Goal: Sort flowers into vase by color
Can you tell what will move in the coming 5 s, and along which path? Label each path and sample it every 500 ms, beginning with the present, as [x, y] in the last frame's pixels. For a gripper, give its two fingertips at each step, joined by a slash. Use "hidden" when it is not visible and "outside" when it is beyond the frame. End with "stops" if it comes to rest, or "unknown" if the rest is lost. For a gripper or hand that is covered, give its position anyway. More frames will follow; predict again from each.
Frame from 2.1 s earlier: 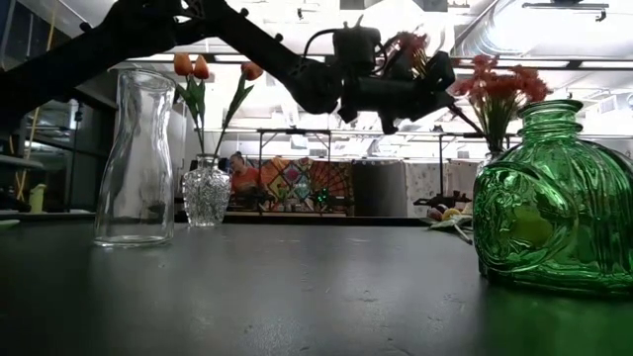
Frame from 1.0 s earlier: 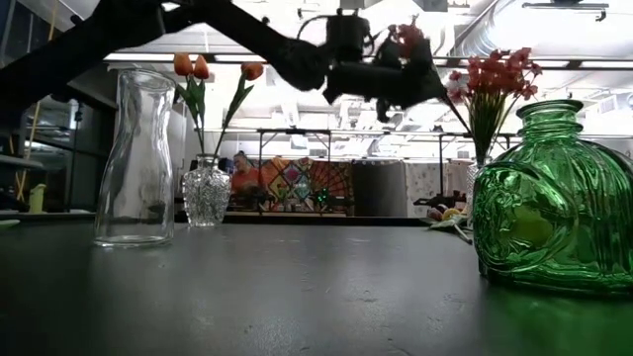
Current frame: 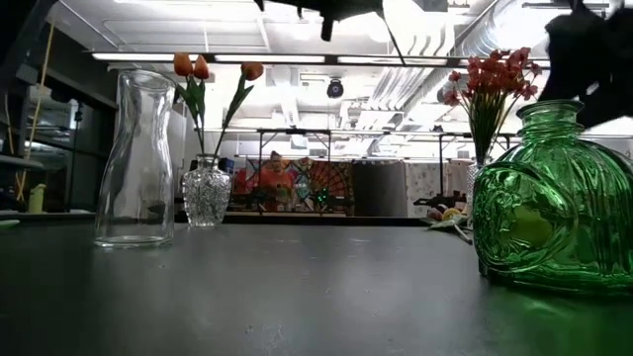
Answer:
small bunch of red flowers: [381, 20] [395, 16] [385, 19] [355, 23] [342, 24] stops
left gripper: [383, 9]/[380, 5] outside [383, 29]/[380, 25] [368, 33]/[365, 30] [358, 37]/[355, 34] stops
right gripper: [534, 111]/[564, 133] [497, 139]/[535, 151] [476, 150]/[509, 155] [463, 154]/[488, 159] [465, 152]/[495, 161] [485, 154]/[516, 160] [489, 148]/[521, 157] [484, 151]/[514, 161] [473, 157]/[504, 166] [467, 152]/[502, 164] [475, 158]/[504, 166]

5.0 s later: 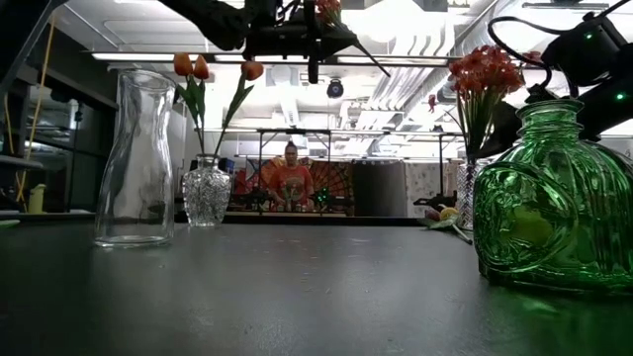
small bunch of red flowers: [342, 25] [342, 24] [342, 23] [342, 22] [342, 21] [342, 20] [381, 14] [412, 9] [406, 9] [395, 12] [391, 15]
bouquet of red flowers: [482, 99] [482, 99] [482, 99] [482, 99] [482, 99] [484, 86] [462, 49] [442, 27] [427, 26] [419, 29] [419, 29]
slim diamond-patterned glass vase: [472, 195] [472, 195] [472, 195] [472, 195] [472, 194] [465, 182] [445, 130] [431, 92] [421, 88] [416, 91] [417, 92]
left gripper: [358, 40]/[355, 37] [358, 40]/[355, 37] [358, 40]/[355, 37] [358, 39]/[355, 36] [358, 38]/[355, 35] [358, 36]/[355, 33] [372, 7]/[369, 7] outside outside outside outside
right gripper: [475, 158]/[504, 166] [469, 161]/[498, 169] [463, 164]/[493, 172] [457, 172]/[487, 179] [453, 188]/[480, 189] [448, 175]/[471, 175] [430, 115]/[451, 114] [417, 75]/[438, 74] [407, 72]/[427, 70] [402, 77]/[422, 74] [402, 79]/[422, 76]

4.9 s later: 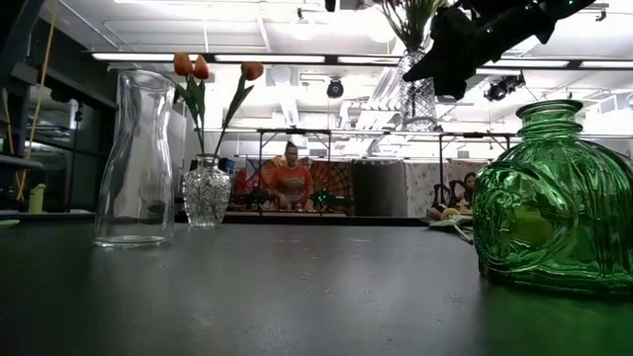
small bunch of red flowers: [391, 15] [394, 14] [398, 15] [399, 16] [400, 20] [402, 22] [404, 26] [407, 29] stops
slim diamond-patterned glass vase: [417, 92] [416, 90] [414, 88] [413, 89] [413, 89] [411, 88] [409, 83] stops
left gripper: outside outside outside outside outside [392, 0]/[389, 0] [402, 4]/[399, 2] [409, 7]/[406, 3] [404, 1]/[401, 1] [407, 0]/[404, 0] [410, 0]/[407, 0]
right gripper: [403, 79]/[422, 76] [401, 77]/[421, 74] [400, 76]/[420, 73] [400, 76]/[419, 73] [400, 77]/[419, 74] [398, 75]/[417, 72] [395, 70]/[415, 67] stops

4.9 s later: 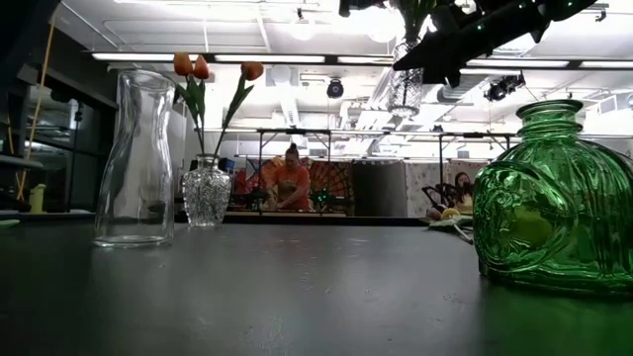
small bunch of red flowers: [409, 28] [409, 30] [410, 30] [410, 32] [412, 37] [424, 78] [448, 91] [455, 99] [445, 108] [440, 112] [439, 113]
bouquet of red flowers: [416, 24] [416, 26] [416, 25] [416, 26] [419, 30] [436, 70] [465, 84] [475, 91] [467, 100] [463, 105] [463, 105]
slim diamond-patterned glass vase: [405, 78] [405, 81] [404, 80] [404, 82] [409, 87] [447, 146] [470, 168] [475, 177] [469, 186] [464, 191] [460, 194]
left gripper: [409, 0]/[407, 0] [412, 2]/[409, 0] [411, 3]/[408, 1] [412, 17]/[412, 7] [388, 35]/[397, 23] [356, 46]/[366, 29] [347, 36]/[350, 28] [341, 23]/[341, 21] [334, 19]/[334, 17] stops
right gripper: [392, 67]/[412, 65] [391, 70]/[412, 68] [390, 69]/[410, 67] [390, 71]/[410, 69] [395, 77]/[415, 75] [431, 139]/[453, 137] [451, 169]/[474, 167] [454, 183]/[477, 181] [447, 191]/[471, 189] [442, 194]/[467, 192] [437, 194]/[465, 192]

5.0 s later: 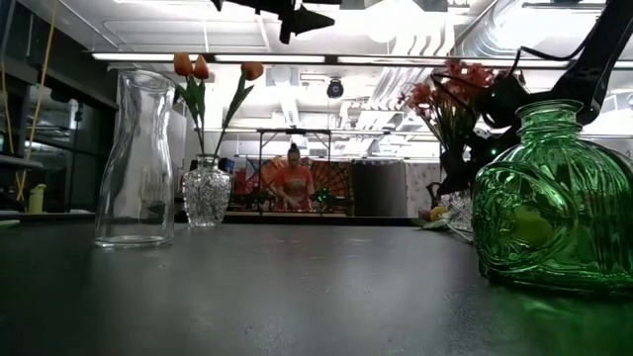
yellow tulip: [443, 222] [443, 222] [442, 222] [442, 222] [442, 222] [442, 222] [442, 222] [442, 222] [439, 223] [437, 222] [415, 202]
right gripper: [437, 194]/[465, 192] [437, 193]/[464, 191] [437, 193]/[463, 191] [455, 186]/[487, 187] [479, 180]/[510, 186] [459, 181]/[491, 194] [439, 182]/[471, 203] [419, 183]/[451, 212] [410, 199]/[446, 215] [408, 212]/[449, 222] [405, 205]/[430, 209]

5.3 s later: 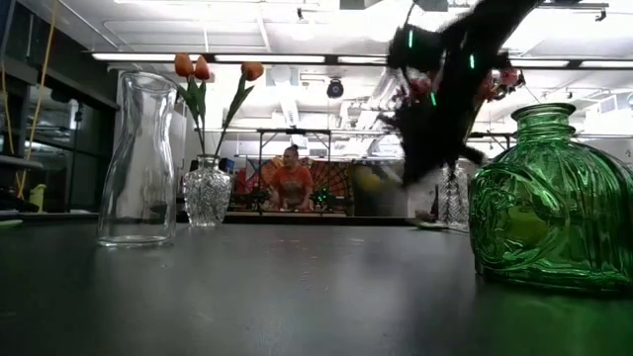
yellow tulip: [394, 181] [318, 22] [194, 14] [171, 41] [158, 59] [159, 83] [162, 99] stops
right gripper: [403, 187]/[408, 186] [309, 0]/[313, 0] outside [164, 0]/[167, 0] [156, 5]/[161, 20] [183, 11]/[186, 39] [289, 51]/[306, 74] [439, 126]/[486, 133] [516, 171]/[567, 180] [527, 206]/[580, 211] [539, 222]/[589, 227]

